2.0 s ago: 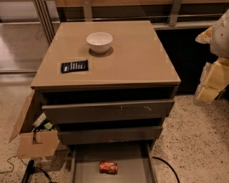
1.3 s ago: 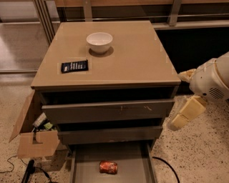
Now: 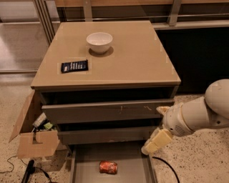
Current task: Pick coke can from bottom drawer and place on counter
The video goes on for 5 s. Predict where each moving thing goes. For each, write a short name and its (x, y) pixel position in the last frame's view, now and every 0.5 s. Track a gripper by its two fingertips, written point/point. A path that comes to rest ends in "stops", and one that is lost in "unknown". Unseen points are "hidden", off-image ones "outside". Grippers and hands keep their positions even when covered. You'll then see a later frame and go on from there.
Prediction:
robot gripper: (157, 109)/(143, 152) (151, 114)/(140, 156) (146, 119)/(137, 160) (140, 124)/(133, 164) (130, 132)/(123, 168) (130, 131)/(123, 167) (128, 133)/(121, 169) (124, 145)/(117, 179) (120, 153)/(115, 182) (119, 152)/(114, 182) (118, 152)/(113, 182)

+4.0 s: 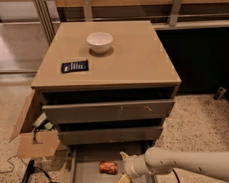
robot gripper: (120, 153)/(115, 182) (119, 152)/(114, 182) (118, 152)/(113, 182) (115, 150)/(110, 182) (113, 148)/(108, 182) (118, 147)/(112, 180) (119, 148)/(112, 180) (118, 150)/(111, 181) (118, 152)/(111, 182) (115, 155)/(109, 182) (111, 157)/(106, 182)

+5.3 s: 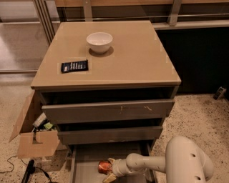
red coke can: (107, 168) (105, 169) (105, 170) (105, 169) (105, 168) (105, 166) (106, 162) (108, 158) (110, 155) (113, 152) (112, 151)
robot gripper: (108, 159)/(104, 182) (107, 163)/(104, 177) (107, 163)/(103, 177) (107, 163)/(103, 176) (106, 162)/(103, 175) (106, 160)/(103, 173) (107, 155)/(104, 169) (109, 151)/(107, 165) (112, 147)/(110, 162) (114, 144)/(113, 159) (113, 142)/(112, 160)

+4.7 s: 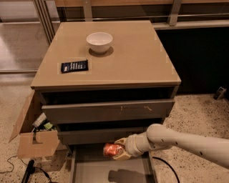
red coke can: (114, 150) (111, 152) (109, 148) (108, 141) (108, 135) (114, 114) (122, 93) (128, 79) (124, 73) (123, 64) (126, 57)
robot gripper: (115, 142)/(113, 158) (111, 142)/(112, 160) (109, 137)/(111, 157) (108, 130)/(110, 151) (107, 123)/(109, 145) (113, 102)/(115, 125) (122, 81)/(123, 104) (128, 66)/(128, 90) (125, 60)/(125, 83) (123, 52)/(123, 72) (127, 46)/(126, 65)

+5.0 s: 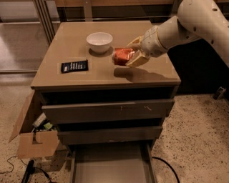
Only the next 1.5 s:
robot gripper: (127, 46)/(126, 65) (128, 49)/(126, 67) stops

